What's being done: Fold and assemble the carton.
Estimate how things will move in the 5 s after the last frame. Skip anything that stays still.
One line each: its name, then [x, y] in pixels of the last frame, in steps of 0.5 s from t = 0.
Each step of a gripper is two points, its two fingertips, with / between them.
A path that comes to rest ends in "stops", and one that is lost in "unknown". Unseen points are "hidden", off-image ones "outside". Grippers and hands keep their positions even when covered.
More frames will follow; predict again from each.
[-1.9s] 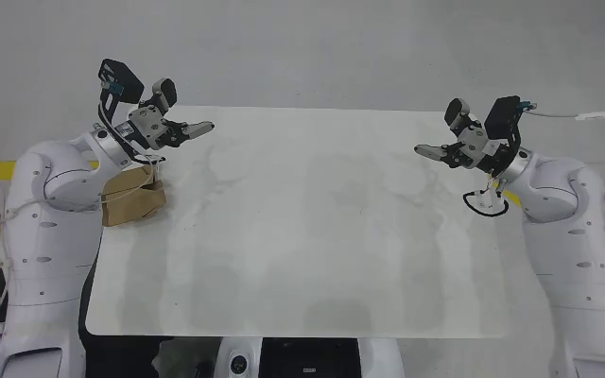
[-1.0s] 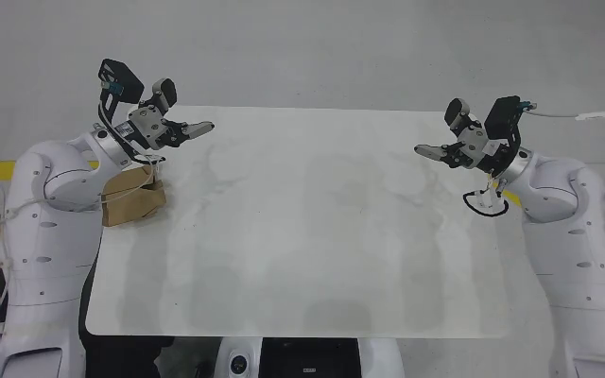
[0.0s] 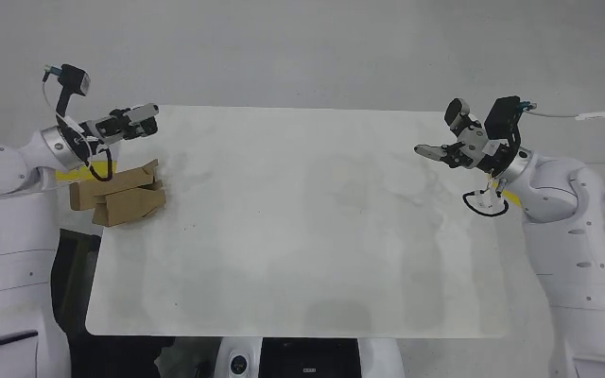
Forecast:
brown cardboard carton: [124, 195] [124, 195] [124, 195] [124, 195] [124, 195] [124, 195] [131, 182] [138, 161] [164, 139] [226, 142] [273, 155]
robot's left gripper: [153, 118]/[154, 106] [100, 119]/[97, 94] [55, 131]/[56, 95] [31, 169]/[62, 140] [57, 187]/[93, 164] [65, 198]/[99, 174] [84, 184]/[85, 183] [83, 142]/[83, 141] [117, 112]/[117, 111] [187, 113]/[187, 114] [257, 117]/[257, 117]

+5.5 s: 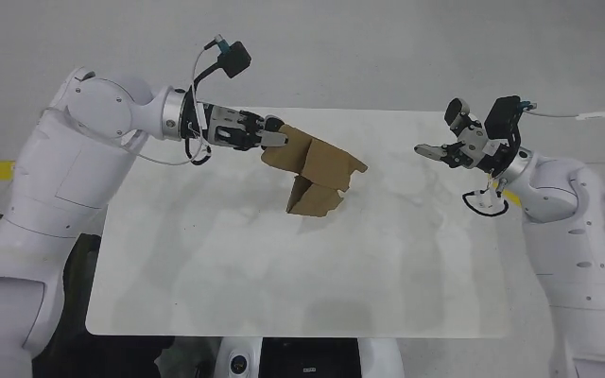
brown cardboard carton: [316, 170] [310, 180] [307, 189] [305, 195] [304, 202] [303, 203] [301, 201] [301, 185] [301, 160] [296, 148] [297, 149]
robot's left gripper: [290, 141]/[290, 141] [290, 162]/[290, 163] [286, 168]/[286, 168] [286, 178]/[286, 178] [285, 183]/[285, 183] [283, 183]/[283, 183] [280, 155]/[277, 186] [253, 127]/[248, 167] [257, 147]/[255, 185] [264, 156]/[264, 193] [272, 175]/[273, 177]
robot's right gripper: [415, 151]/[445, 105] [414, 152]/[443, 106] [367, 184]/[376, 136] [333, 205]/[332, 155] [314, 220]/[309, 169] [298, 204]/[298, 201] [297, 202]/[297, 201] [309, 162]/[309, 161] [317, 134]/[317, 133] [305, 132]/[305, 131] [306, 131]/[306, 131]

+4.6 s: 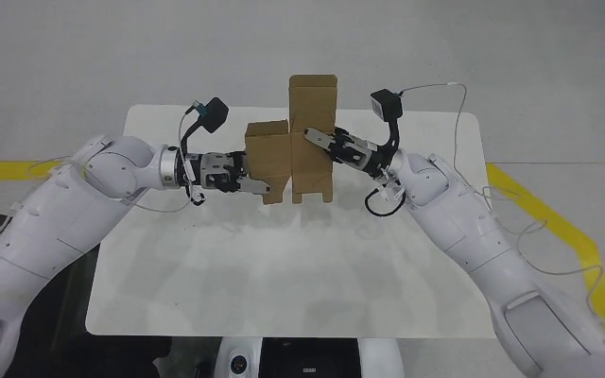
brown cardboard carton: [295, 147] [297, 150] [295, 170] [292, 195] [289, 214] [290, 218] [300, 197] [300, 166] [302, 154] stops
robot's left gripper: [266, 159]/[267, 191] [272, 177]/[272, 177] [266, 193]/[266, 193] [261, 213]/[261, 213] [258, 229]/[258, 229] [260, 234]/[260, 234] [256, 189]/[255, 208] [252, 171]/[246, 188] [258, 174]/[251, 191] [257, 169]/[247, 190] [247, 160]/[240, 169]
robot's right gripper: [305, 131]/[305, 131] [307, 132]/[307, 132] [332, 156]/[323, 133] [335, 186]/[326, 167] [325, 207]/[317, 181] [312, 203]/[312, 202] [325, 182]/[325, 181] [329, 152]/[329, 152] [328, 143]/[328, 143] [325, 144]/[325, 144] [322, 145]/[322, 145]

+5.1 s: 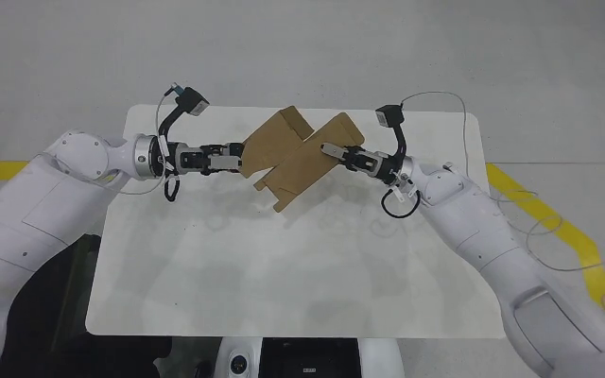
brown cardboard carton: [299, 155] [298, 154] [296, 153] [293, 157] [286, 169] [279, 181] [278, 191] [278, 199] [279, 199] [282, 199] [286, 202]
robot's left gripper: [247, 158]/[239, 164] [249, 161]/[244, 161] [255, 161]/[256, 159] [257, 160]/[257, 160] [252, 161]/[252, 161] [255, 186]/[255, 186] [260, 197]/[260, 197] [261, 205]/[261, 205] [261, 206]/[261, 206] [261, 209]/[261, 209] [261, 212]/[262, 212]
robot's right gripper: [321, 146]/[321, 146] [320, 145]/[320, 145] [319, 145]/[319, 145] [317, 146]/[317, 146] [350, 148]/[345, 139] [329, 181]/[314, 164] [301, 195]/[297, 185] [301, 189]/[299, 180] [289, 195]/[288, 186] [283, 197]/[282, 192] [280, 199]/[280, 198]

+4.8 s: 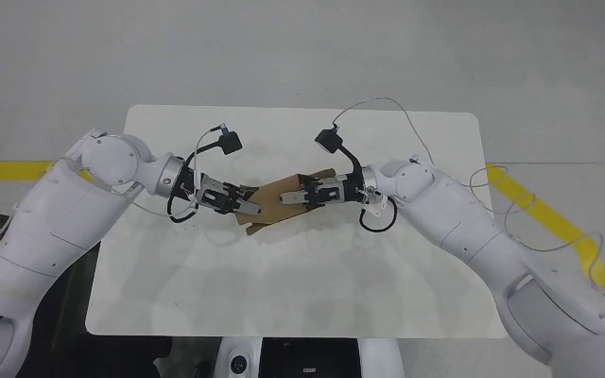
brown cardboard carton: [285, 199] [289, 202] [292, 193] [294, 193] [301, 197] [307, 196] [309, 194] [308, 193] [303, 196] [296, 200] [305, 193]
robot's left gripper: [261, 212]/[262, 212] [258, 206]/[263, 216] [255, 203]/[254, 217] [263, 207]/[253, 213] [271, 207]/[263, 216] [266, 193]/[256, 200] [266, 193]/[256, 200] [264, 200]/[260, 205] [278, 204]/[258, 203] [288, 207]/[272, 206] [281, 202]/[264, 201]
robot's right gripper: [281, 200]/[280, 195] [282, 196]/[282, 196] [287, 186]/[287, 186] [284, 189]/[284, 189] [291, 195]/[291, 195] [304, 191]/[304, 191] [304, 191]/[304, 191] [305, 188]/[305, 188] [297, 192]/[297, 192] [286, 197]/[286, 197] [296, 190]/[296, 190]

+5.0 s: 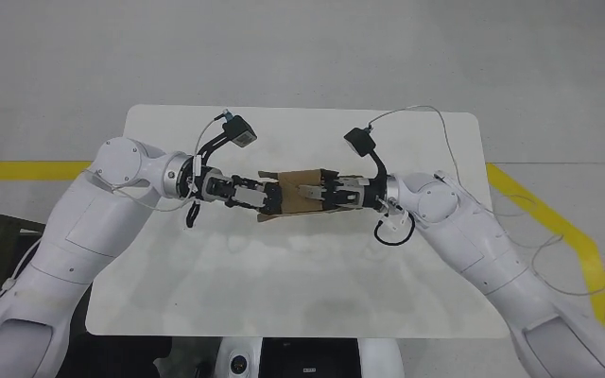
brown cardboard carton: [305, 193] [297, 206] [295, 207] [297, 195] [300, 181] [298, 174] [295, 172] [291, 170] [305, 180] [318, 194] [310, 198]
robot's left gripper: [281, 202]/[264, 201] [270, 193]/[253, 190] [269, 194]/[251, 191] [273, 201]/[259, 202] [280, 210]/[267, 213] [282, 217]/[271, 218] [281, 210]/[269, 210] [279, 210]/[265, 211] [268, 205]/[259, 205] [247, 195]/[253, 196] [252, 202]/[264, 206]
robot's right gripper: [296, 190]/[296, 190] [291, 206]/[291, 206] [286, 205]/[286, 205] [294, 186]/[294, 186] [297, 172]/[297, 172] [295, 165]/[295, 165] [283, 175]/[283, 175] [285, 171]/[285, 171] [308, 178]/[307, 178] [320, 192]/[320, 192] [314, 197]/[314, 197]

